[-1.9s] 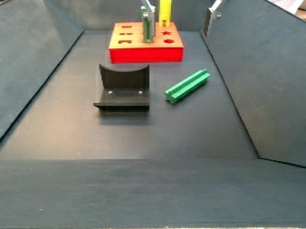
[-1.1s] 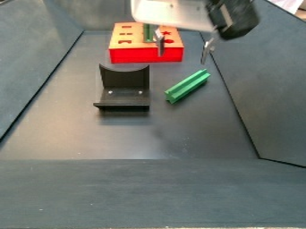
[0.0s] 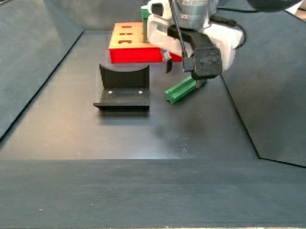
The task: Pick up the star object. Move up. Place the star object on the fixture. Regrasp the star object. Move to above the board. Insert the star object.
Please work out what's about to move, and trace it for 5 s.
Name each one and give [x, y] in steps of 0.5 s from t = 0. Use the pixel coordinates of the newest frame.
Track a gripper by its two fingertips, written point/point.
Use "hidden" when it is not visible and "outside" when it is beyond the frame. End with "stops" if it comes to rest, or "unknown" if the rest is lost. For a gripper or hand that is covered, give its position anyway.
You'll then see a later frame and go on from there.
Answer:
green star-shaped bar: [187, 86] [187, 86] [186, 86] [184, 86] [182, 85] [182, 71] [182, 57] [181, 40] [179, 22] [168, 12] [155, 9]
gripper: [169, 72]/[196, 85] [165, 84]/[191, 97] [170, 89]/[182, 95] [168, 90]/[180, 96] [166, 89]/[178, 95] [166, 76]/[179, 82] [166, 62]/[179, 68] [167, 45]/[182, 50] [168, 25]/[184, 29] [154, 15]/[171, 18] [145, 16]/[162, 18]

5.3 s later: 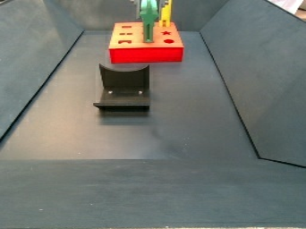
green star-shaped bar: [149, 8] [140, 22] [132, 36] [123, 50] hidden hidden [123, 72] stops
gripper: [140, 16]/[158, 18] [124, 27]/[143, 28] [110, 31]/[130, 30] [115, 54]/[133, 54] [116, 83]/[132, 83] [115, 90]/[130, 90] [102, 80]/[138, 80] [97, 54]/[137, 53] [94, 20]/[135, 18] outside outside

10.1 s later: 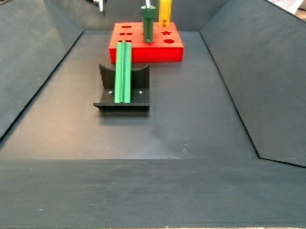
green star-shaped bar: [123, 72] [124, 72] [125, 72] [123, 56] [119, 35] [116, 13] [119, 2] hidden hidden hidden hidden
gripper: [107, 12]/[147, 10] [108, 39]/[144, 36] [109, 60]/[142, 57] [116, 47]/[132, 46] [111, 21]/[128, 21] outside outside outside outside outside outside

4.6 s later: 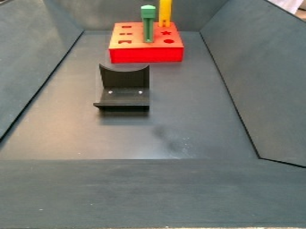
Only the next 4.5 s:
green star-shaped bar: hidden hidden [170, 1] [165, 5] [167, 9] [167, 11] [168, 13] [166, 15] stops
gripper: outside outside outside outside outside outside outside outside [161, 1]/[171, 2] [164, 7]/[174, 8]

